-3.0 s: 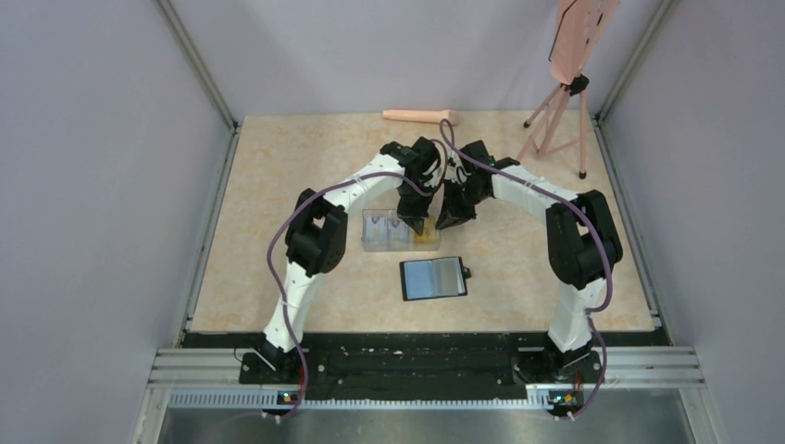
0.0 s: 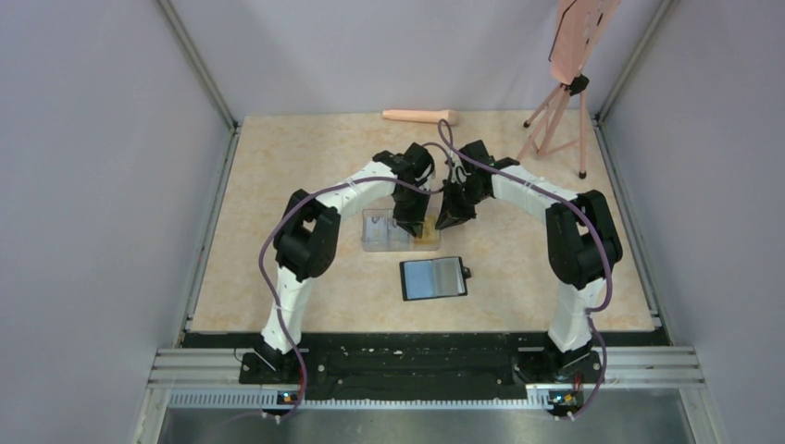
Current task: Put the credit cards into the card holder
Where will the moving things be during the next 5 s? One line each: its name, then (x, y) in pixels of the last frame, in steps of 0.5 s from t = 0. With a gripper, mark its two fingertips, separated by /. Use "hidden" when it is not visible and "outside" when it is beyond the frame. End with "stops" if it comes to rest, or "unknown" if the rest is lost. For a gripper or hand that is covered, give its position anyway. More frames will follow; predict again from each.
gold credit card: (423, 229) (423, 229) (423, 229) (422, 229) (422, 229) (420, 230) (412, 230) (406, 231) stops
robot's left gripper: (416, 236)/(420, 236) (418, 235)/(418, 235) (418, 233)/(418, 233) (421, 229)/(425, 230) (428, 226)/(434, 227) (435, 231)/(440, 231) (429, 232)/(434, 232) (402, 208)/(411, 205) (399, 222)/(401, 221) (402, 234)/(402, 234) (399, 237)/(399, 237)
robot's right gripper: (438, 228)/(438, 228) (438, 228)/(438, 228) (438, 228)/(438, 228) (438, 228)/(438, 228) (438, 228)/(438, 228) (437, 228)/(438, 228) (437, 228)/(438, 228) (436, 222)/(439, 223) (416, 215)/(425, 215) (414, 229)/(424, 230) (411, 232)/(418, 233)

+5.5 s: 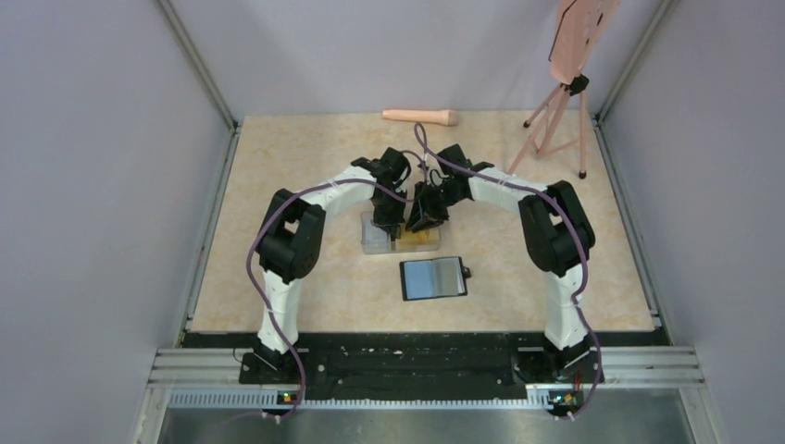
robot's left gripper: (399, 237)/(399, 237) (401, 238)/(403, 238) (394, 230)/(406, 229) (391, 231)/(406, 228) (397, 229)/(402, 229) (401, 239)/(402, 239) (417, 241)/(418, 241) (411, 228)/(417, 226) (414, 229)/(419, 228) (420, 228)/(420, 228) (420, 226)/(422, 226)
robot's right gripper: (407, 230)/(412, 231) (408, 227)/(415, 229) (409, 222)/(424, 224) (408, 224)/(422, 226) (412, 227)/(419, 228) (418, 227)/(424, 228) (420, 226)/(426, 227) (421, 224)/(428, 224) (438, 217)/(444, 218) (441, 223)/(442, 224) (441, 224)/(442, 224)

